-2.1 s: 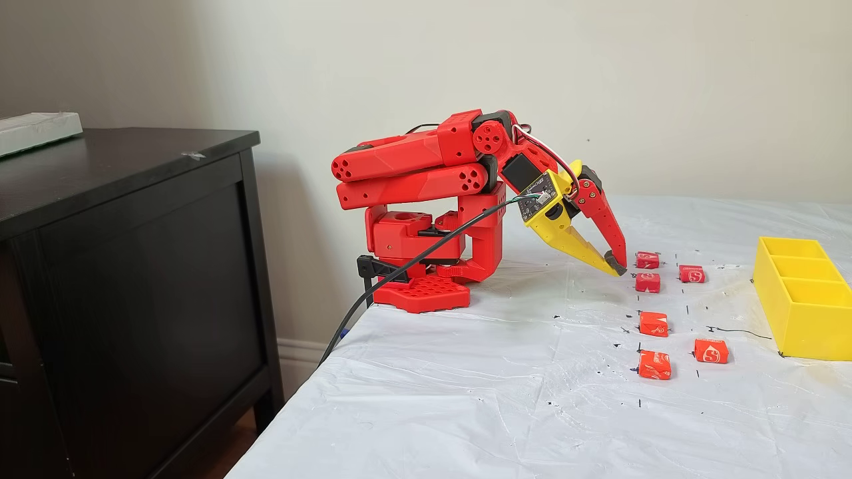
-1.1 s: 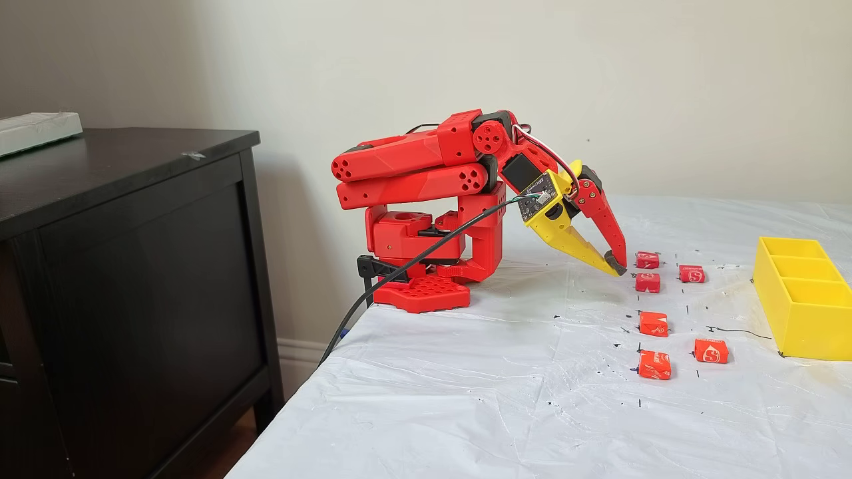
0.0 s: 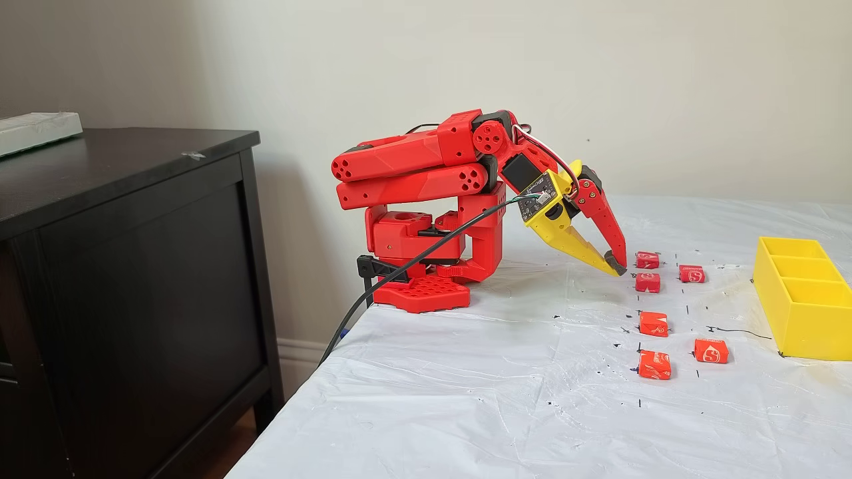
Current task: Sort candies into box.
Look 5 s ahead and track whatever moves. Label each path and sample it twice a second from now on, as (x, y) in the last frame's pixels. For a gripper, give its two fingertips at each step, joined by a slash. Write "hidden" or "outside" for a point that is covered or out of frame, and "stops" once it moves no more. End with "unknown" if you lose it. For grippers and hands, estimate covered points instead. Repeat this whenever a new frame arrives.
yellow and red gripper: (616, 274)/(622, 271) (609, 279)/(614, 276) (600, 281)/(605, 278) (594, 153)/(599, 148) (584, 120)/(589, 116) (616, 159)/(624, 157) (625, 207)/(647, 208) (627, 228)/(679, 227) (622, 248)/(681, 247) (621, 260)/(672, 261) (624, 265)/(662, 266)

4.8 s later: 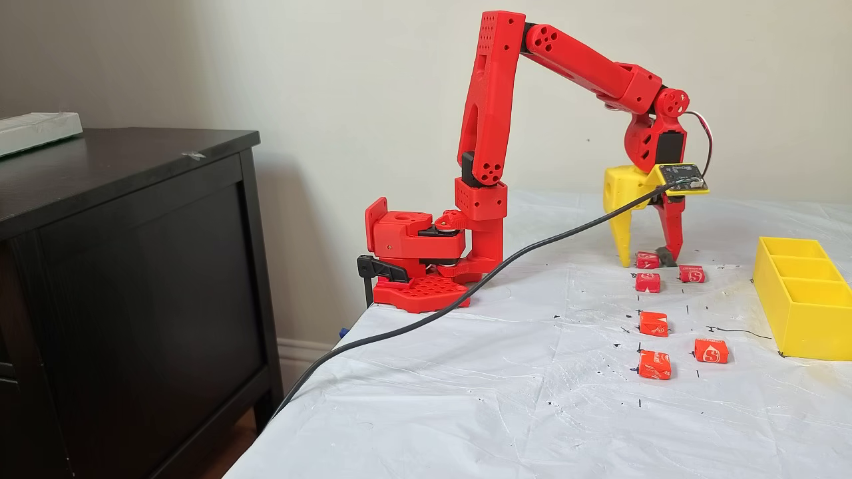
pinkish-red wrapped candy: (647, 261) (636, 258) (715, 188) (763, 201) (785, 215) (788, 230) hidden hidden hidden hidden hidden
yellow and red gripper: (626, 266)/(668, 266) (622, 263)/(648, 265) (700, 197)/(732, 190) (750, 212)/(782, 203) (770, 225)/(804, 214) (772, 237)/(809, 225) (774, 233)/(833, 214) (740, 228)/(752, 226) (687, 243)/(716, 242) (679, 255)/(738, 247) (675, 266)/(732, 261)

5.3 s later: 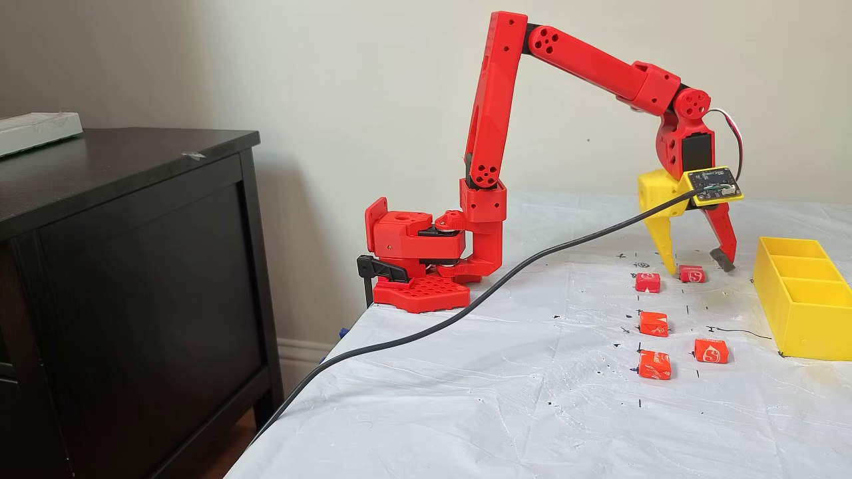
pinkish-red wrapped candy: (691, 274) (691, 274) (702, 256) (711, 242) hidden hidden hidden hidden hidden hidden hidden
yellow and red gripper: (672, 273)/(728, 269) (671, 278)/(711, 278) (685, 262)/(720, 260) (703, 248)/(736, 244) (734, 247)/(780, 240) (765, 245)/(824, 235) (780, 243)/(840, 234) (739, 236)/(772, 230) (654, 238)/(686, 236) (622, 255)/(684, 252) (620, 269)/(682, 266)

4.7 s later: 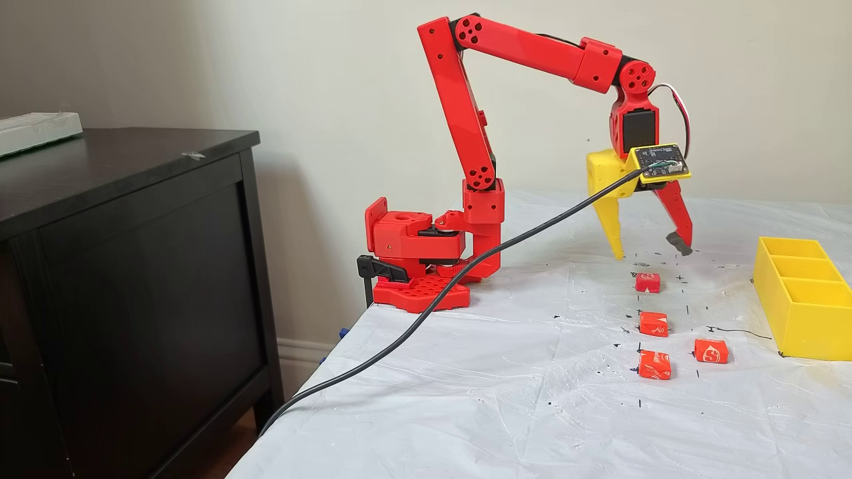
pinkish-red wrapped candy: (647, 282) (647, 282) (647, 282) (652, 271) (660, 252) (692, 242) (760, 245) (801, 246) hidden hidden hidden
yellow and red gripper: (620, 258)/(687, 253) (619, 277)/(679, 275) (616, 283)/(671, 284) (624, 275)/(672, 275) (639, 256)/(677, 255) (675, 247)/(709, 244) (742, 251)/(780, 246) (785, 256)/(828, 241) (790, 260)/(840, 224) (795, 263)/(851, 208) (769, 266)/(790, 253)

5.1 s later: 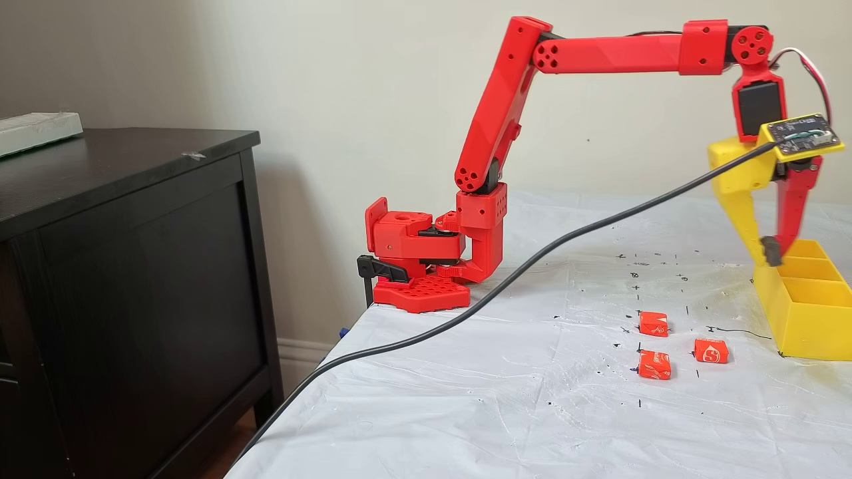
orange-red wrapped candy: (654, 323) (654, 323) (654, 323) (654, 323) (653, 323) (647, 323) (641, 322) (664, 273) (706, 247) (752, 229) (779, 218)
yellow and red gripper: (763, 266)/(775, 263) (668, 257)/(679, 255) (642, 281)/(679, 280) (631, 294)/(712, 290) (622, 310)/(697, 311) (622, 319)/(679, 320) (623, 327)/(661, 329) (645, 279)/(682, 279) (688, 254)/(725, 249) (735, 238)/(771, 228) (763, 229)/(807, 211)

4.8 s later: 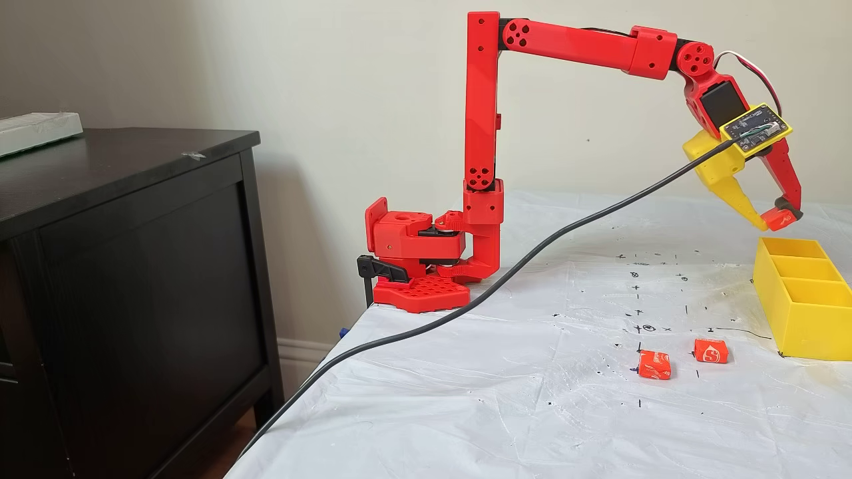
yellow and red gripper: (763, 229)/(799, 216) (764, 230)/(820, 204) (759, 233)/(821, 203) (731, 240)/(750, 237) (707, 254)/(722, 253) (694, 279)/(736, 278) (682, 305)/(751, 303) (665, 323)/(743, 323) (670, 343)/(744, 348) (679, 353)/(749, 359) (687, 357)/(749, 363)

